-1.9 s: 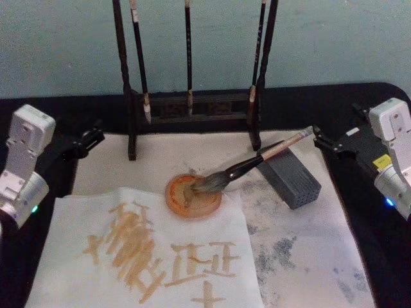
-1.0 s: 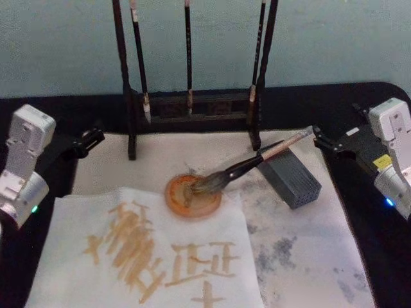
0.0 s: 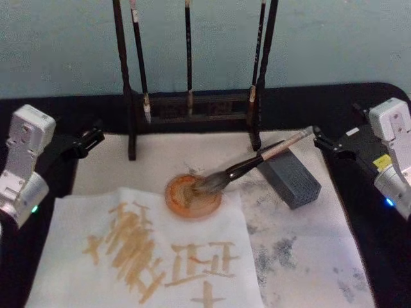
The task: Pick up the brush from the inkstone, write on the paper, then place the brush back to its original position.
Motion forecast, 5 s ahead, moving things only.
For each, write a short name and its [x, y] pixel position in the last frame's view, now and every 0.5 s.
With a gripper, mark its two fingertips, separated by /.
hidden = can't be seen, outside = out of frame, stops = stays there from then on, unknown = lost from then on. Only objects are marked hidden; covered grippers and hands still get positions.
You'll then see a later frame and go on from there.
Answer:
robot's right gripper: [316, 131]/[353, 110] [316, 130]/[354, 109] [316, 120]/[351, 114] [321, 129]/[338, 144] [319, 123]/[332, 142] [319, 121]/[328, 142] [328, 117]/[328, 146] [325, 124]/[324, 156] [322, 130]/[322, 162] [312, 127]/[313, 158] [302, 125]/[306, 155]

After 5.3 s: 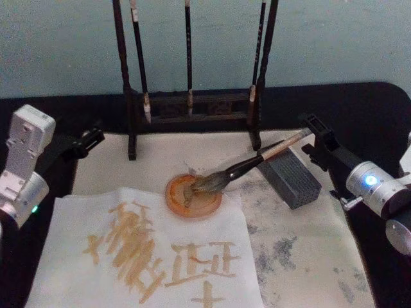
large calligraphy brush: [245, 166] [245, 166] [245, 166] [245, 166] [245, 166] [245, 166] [245, 164] [242, 158] [226, 156] [204, 172] [200, 183]
robot's right gripper: [302, 121]/[308, 150] [307, 117]/[312, 145] [304, 114]/[309, 142] [301, 113]/[306, 141] [301, 115]/[306, 139] [303, 122]/[305, 132] [304, 125]/[305, 130] [305, 113]/[305, 119] [279, 89]/[280, 94] [228, 90]/[233, 92] [214, 102]/[219, 102]

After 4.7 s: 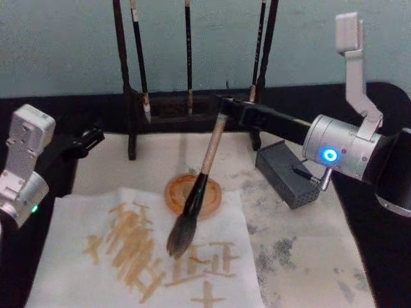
large calligraphy brush: [200, 183] [200, 183] [205, 181] [194, 181] [182, 180] [162, 193] [160, 207] [184, 201] [182, 184] [152, 188] [145, 189]
robot's right gripper: [215, 101]/[220, 101] [214, 102]/[219, 102] [209, 102]/[215, 101] [180, 100]/[186, 96] [156, 115]/[162, 109] [143, 123]/[150, 117] [140, 141]/[146, 135] [171, 136]/[177, 130] [175, 117]/[182, 112] [122, 111]/[128, 105] [140, 129]/[146, 124]

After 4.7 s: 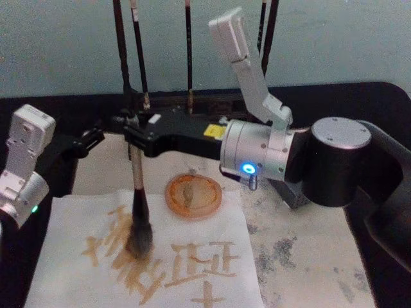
large calligraphy brush: [139, 193] [149, 186] [160, 178] [171, 171] [143, 189] [160, 198] [182, 195] [186, 173] [195, 154] [214, 153] [234, 157]
robot's right gripper: [117, 124]/[123, 119] [158, 127]/[164, 122] [188, 125]/[194, 121] [162, 99]/[168, 94] [119, 118]/[125, 112] [146, 130]/[152, 125] [178, 125]/[184, 121] [185, 104]/[191, 101] [232, 72]/[237, 73] [285, 86]/[287, 91] [302, 104]/[304, 109]

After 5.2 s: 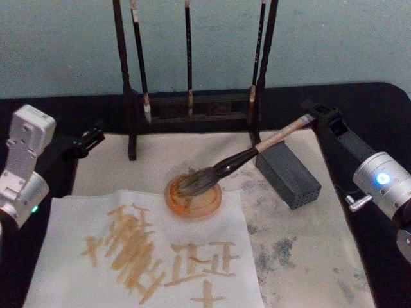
large calligraphy brush: [242, 158] [245, 166] [249, 171] [253, 166] [252, 163] [250, 162] [251, 164] [253, 165] stops
robot's right gripper: [307, 108]/[308, 114] [310, 125]/[311, 131] [313, 129]/[314, 134] [317, 123]/[319, 128] [315, 120]/[316, 125] [313, 119]/[315, 125] [315, 123]/[316, 128] [317, 127]/[318, 133] [317, 127]/[318, 133] [315, 120]/[318, 137] [314, 115]/[320, 143]

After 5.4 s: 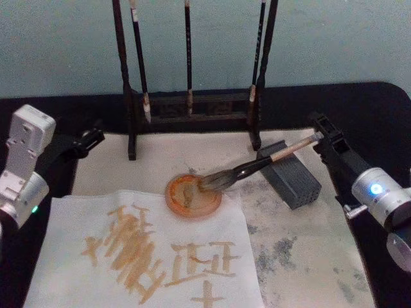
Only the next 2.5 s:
robot's right gripper: [313, 120]/[319, 149] [319, 115]/[342, 137] [271, 117]/[309, 110] [262, 124]/[300, 113] [261, 130]/[299, 119] [273, 122]/[312, 114]

